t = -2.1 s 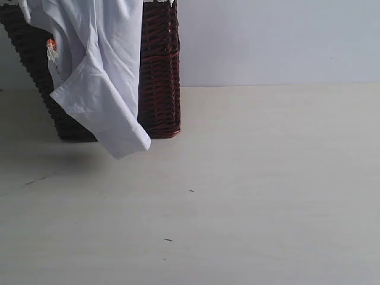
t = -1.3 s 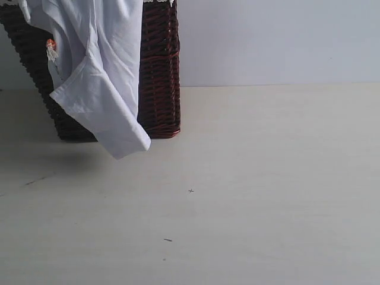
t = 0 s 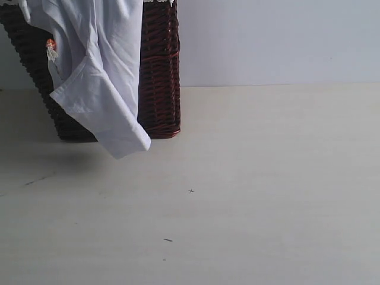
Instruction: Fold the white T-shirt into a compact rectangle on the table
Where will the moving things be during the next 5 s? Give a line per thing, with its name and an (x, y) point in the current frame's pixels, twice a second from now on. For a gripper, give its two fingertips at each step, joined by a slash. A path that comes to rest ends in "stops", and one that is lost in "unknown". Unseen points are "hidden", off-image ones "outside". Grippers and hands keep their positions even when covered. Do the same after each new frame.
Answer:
white T-shirt: (97, 66) (97, 66) (97, 66) (98, 66) (99, 65) (99, 66) (79, 55) (50, 37) hidden hidden hidden
dark brown wicker basket: (102, 66) (102, 66) (102, 66) (102, 66) (102, 66) (102, 66) (102, 66) (100, 69) (96, 76) (93, 82) (90, 87)
left gripper: outside (35, 51)/(31, 47) (60, 86)/(57, 81) (76, 91)/(73, 87) (91, 91)/(88, 88) (92, 93)/(90, 90) (88, 94)/(87, 91) outside outside outside outside

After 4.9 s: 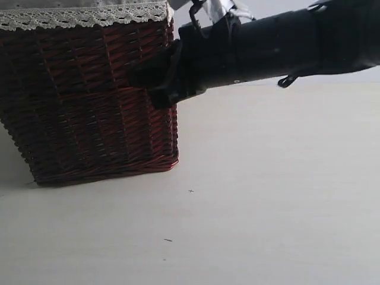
white T-shirt: hidden hidden hidden hidden hidden hidden hidden (63, 97) (66, 116) (72, 118) (75, 119)
dark brown wicker basket: (90, 87) (91, 85) (93, 83) (95, 80) (98, 76) (100, 74) (100, 73) (100, 73) (98, 73) (92, 73) (87, 72)
right gripper: (129, 77)/(134, 71) (129, 77)/(134, 71) (129, 77)/(134, 70) (130, 69)/(134, 62) (131, 55)/(135, 49) (132, 46)/(135, 42) outside outside outside outside outside

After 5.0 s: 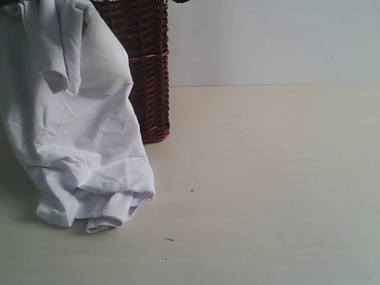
white T-shirt: (75, 119) (59, 112) (71, 110) (90, 115) (109, 115) (139, 120) (196, 118) (261, 115) (321, 113) (340, 131) (304, 131)
dark brown wicker basket: (87, 72) (74, 77) stops
left gripper: outside outside outside outside outside outside (118, 36)/(89, 9) (117, 33)/(88, 7) (116, 30)/(85, 3) (117, 21)/(86, 0) (145, 60)/(117, 30)

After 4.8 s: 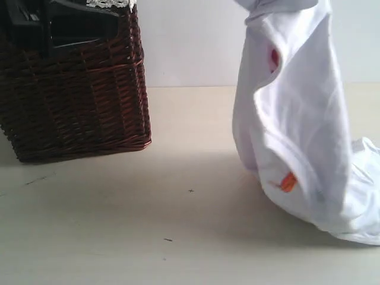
white T-shirt: (304, 131) (305, 132) (303, 128) (303, 126) (297, 123) (282, 113) (267, 105) (254, 100) (253, 100) (248, 101) (251, 102)
left gripper: (117, 26)/(87, 0) (188, 113)/(161, 74) (255, 110)/(233, 92) (284, 101)/(268, 95) (283, 77)/(277, 73) outside outside outside outside outside outside
right gripper: outside outside outside outside outside outside outside (327, 92)/(340, 53) (277, 100)/(299, 76) (262, 123)/(279, 102) (287, 116)/(301, 97)

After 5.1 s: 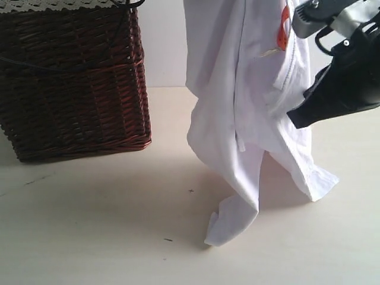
white T-shirt: (252, 102) (254, 106) (257, 111) (254, 116) (255, 116) (263, 115) (289, 106) (335, 71) (365, 77) hidden hidden
left gripper: outside outside outside outside outside outside outside outside outside (306, 0)/(287, 17) (303, 8)/(284, 26)
right gripper: (294, 113)/(308, 94) (290, 120)/(308, 101) (287, 126)/(309, 108) (296, 90)/(308, 69) (255, 100)/(283, 80) (289, 81)/(302, 61) (312, 95)/(324, 80) outside outside outside outside

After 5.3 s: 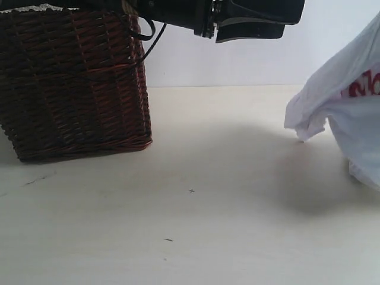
white T-shirt: (350, 104) (341, 113) (335, 114) (328, 115) (344, 111) (363, 111) (337, 121) (311, 115) (294, 125) (296, 129) (300, 131)
left gripper: (301, 13)/(283, 31) (300, 17)/(282, 34) (297, 21)/(279, 38) (294, 25)/(277, 41) (292, 27)/(274, 42) (291, 27)/(273, 42) (283, 16)/(266, 31) (246, 8)/(234, 16) (307, 113)/(282, 73) (323, 143)/(281, 91) (321, 147)/(270, 95)

